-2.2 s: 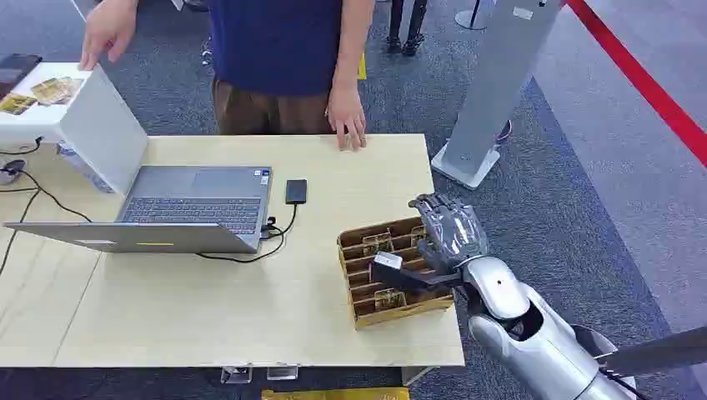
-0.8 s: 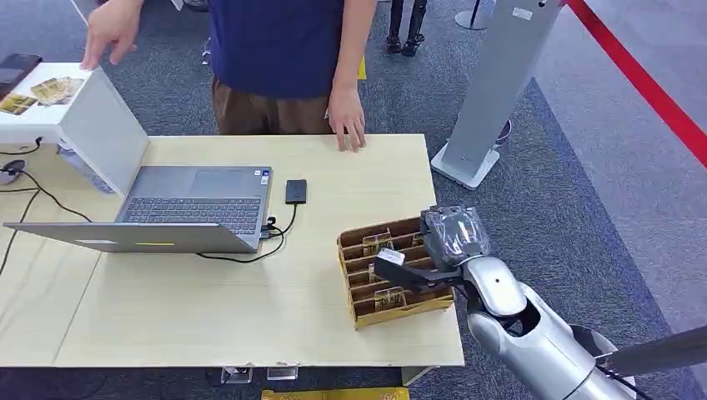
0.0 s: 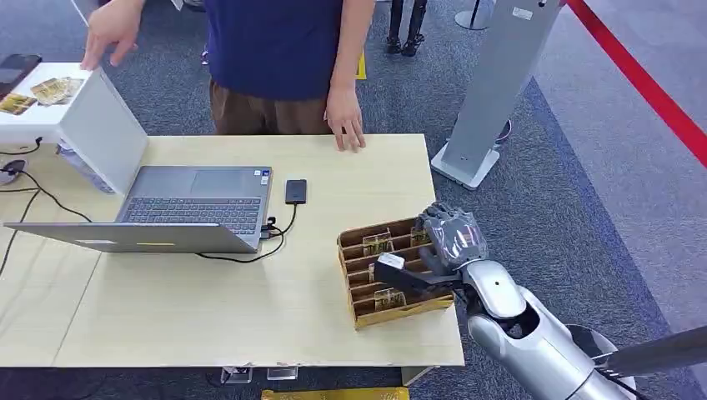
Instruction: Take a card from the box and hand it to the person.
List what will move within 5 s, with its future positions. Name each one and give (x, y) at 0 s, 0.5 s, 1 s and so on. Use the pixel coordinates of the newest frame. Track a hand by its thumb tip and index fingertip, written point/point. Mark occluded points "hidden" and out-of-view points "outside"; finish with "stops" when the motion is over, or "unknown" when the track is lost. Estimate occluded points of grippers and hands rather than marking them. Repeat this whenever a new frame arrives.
robot hand: (422, 252)/(418, 227) (422, 250)/(417, 222) (422, 248)/(416, 218) (422, 246)/(415, 214) (424, 243)/(418, 220) stops
human hand on the right: (327, 119)/(341, 150) (328, 120)/(341, 150) (328, 121)/(341, 150) (329, 122)/(341, 150) (329, 122)/(341, 150) (329, 122)/(341, 150) (329, 122)/(341, 150) (329, 122)/(341, 150) (338, 130)/(348, 152) (374, 145)/(374, 163) (414, 148)/(403, 175)

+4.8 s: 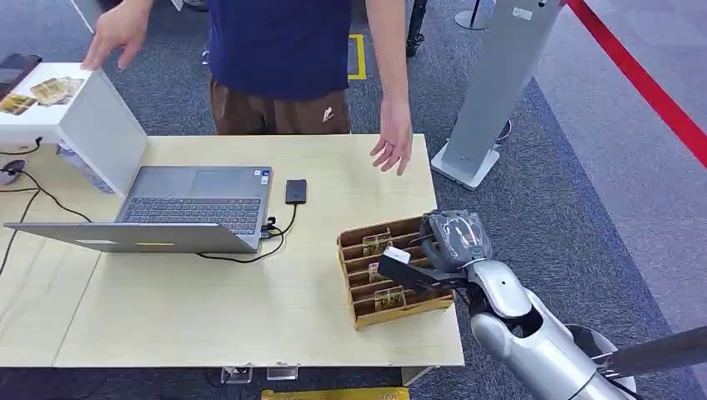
robot hand: (426, 241)/(423, 233) (427, 240)/(425, 231) (429, 234)/(433, 199) (432, 222)/(450, 133) (427, 219)/(454, 125) (418, 233)/(433, 148) (412, 245)/(413, 166) (408, 247)/(406, 173) (403, 245)/(402, 179) (410, 231)/(405, 216) (407, 238)/(403, 229)
human hand on the right: (409, 149)/(399, 175) (421, 147)/(408, 175) (423, 152)/(411, 178) (417, 155)/(405, 180) (393, 152)/(384, 172) (381, 142)/(374, 156) stops

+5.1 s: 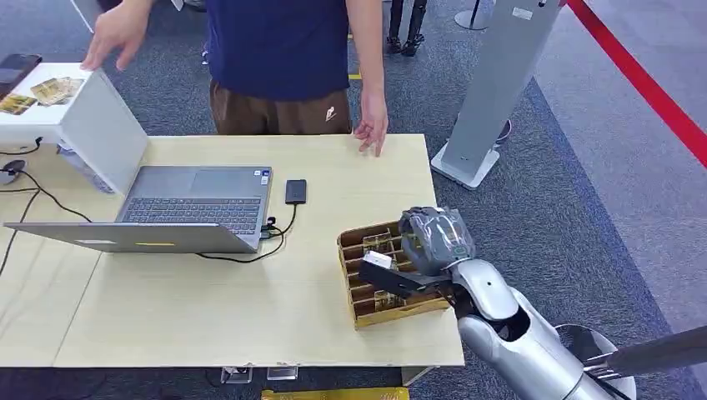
robot hand: (405, 240)/(402, 230) (404, 245)/(398, 209) (408, 244)/(401, 218) (412, 240)/(409, 229) (413, 242)/(409, 228) (413, 242)/(408, 228) (416, 238)/(412, 230) (416, 245)/(412, 228) (416, 251)/(412, 226) (417, 250)/(416, 211) (421, 240)/(422, 183)
human hand on the left: (119, 69)/(90, 69) (120, 70)/(90, 69) (120, 70)/(90, 69) (120, 71)/(90, 70) (120, 71)/(90, 70) (119, 73)/(90, 70) (117, 77)/(88, 71) (115, 82)/(87, 72) stops
human hand on the right: (383, 139)/(378, 156) (384, 137)/(379, 155) (381, 141)/(376, 158) (379, 145)/(372, 164) (374, 149)/(368, 168) (370, 152)/(365, 172) (366, 160)/(360, 181) (360, 174)/(352, 195) (362, 185)/(354, 207) (402, 179)/(397, 204) (412, 172)/(409, 195)

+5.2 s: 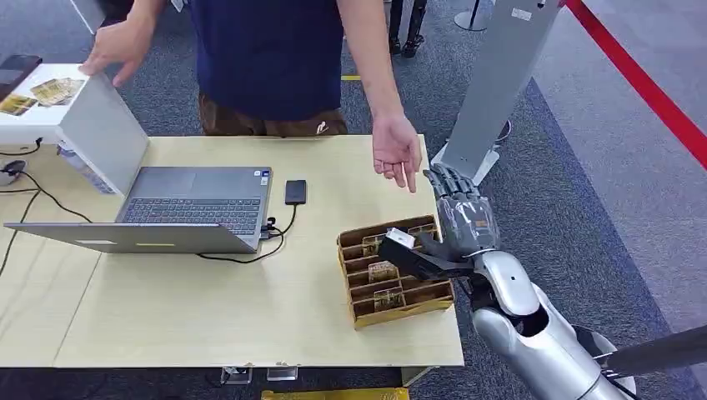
yellow picture card: (421, 235) (421, 235) (421, 235) (422, 235) (422, 236) (419, 238) (414, 241) (413, 241) (421, 232) (451, 179) (451, 176)
robot hand: (422, 235)/(424, 172) (424, 241)/(421, 195) (427, 247)/(423, 203) (430, 243)/(428, 218) (431, 239)/(429, 225) (427, 240)/(425, 230) (420, 243)/(418, 233) (418, 243)/(417, 233) (426, 235)/(425, 227) (460, 188)/(462, 177) (459, 186)/(461, 170)
human hand on the right: (416, 169)/(413, 191) (416, 168)/(403, 177) (406, 162)/(394, 168) (407, 148)/(395, 155) (410, 142)/(397, 149) (413, 139)/(400, 144) (414, 136)/(401, 142) (413, 138)/(400, 143) (410, 150)/(403, 158) (433, 169)/(425, 198) (441, 167)/(428, 188)

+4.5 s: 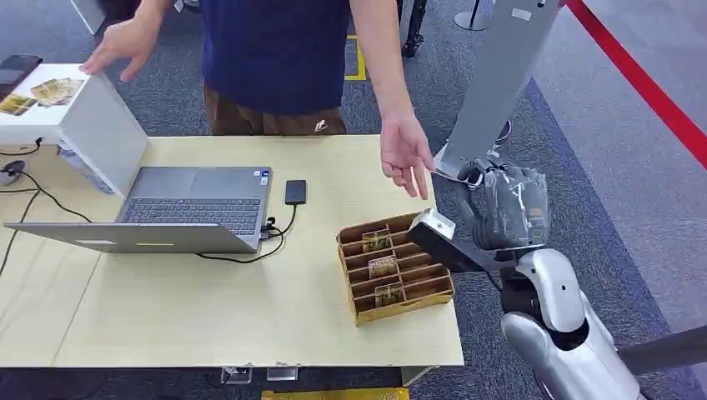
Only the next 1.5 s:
yellow picture card: (451, 179) (451, 176) (418, 175) (394, 131)
robot hand: (460, 188)/(462, 177) (459, 186)/(461, 170) (449, 198)/(471, 143) (431, 237)/(465, 158)
human hand on the left: (123, 80)/(86, 73) (123, 82)/(86, 73) (131, 78)/(107, 74) (190, 128)/(173, 138)
human hand on the right: (433, 169)/(425, 198) (441, 167)/(428, 188) (414, 166)/(405, 177) (392, 123)/(394, 125)

